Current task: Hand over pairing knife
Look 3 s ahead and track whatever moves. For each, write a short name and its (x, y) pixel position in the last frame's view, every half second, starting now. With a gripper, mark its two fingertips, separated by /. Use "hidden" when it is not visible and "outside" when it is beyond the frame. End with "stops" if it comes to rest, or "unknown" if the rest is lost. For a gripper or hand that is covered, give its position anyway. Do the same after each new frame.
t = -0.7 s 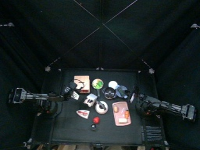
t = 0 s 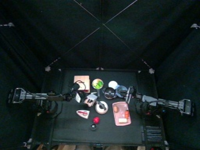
paring knife: (91, 94) (92, 96) (93, 98) (94, 98) stops
robot's left gripper: (86, 93)/(88, 96) (88, 93)/(90, 97) (89, 94)/(91, 97) (91, 93)/(91, 96) stops
robot's right gripper: (118, 93)/(118, 93) (112, 99)/(112, 99) (110, 100)/(110, 100) (103, 102)/(104, 97) (100, 103)/(100, 97) (98, 102)/(98, 97) (98, 100)/(98, 99)

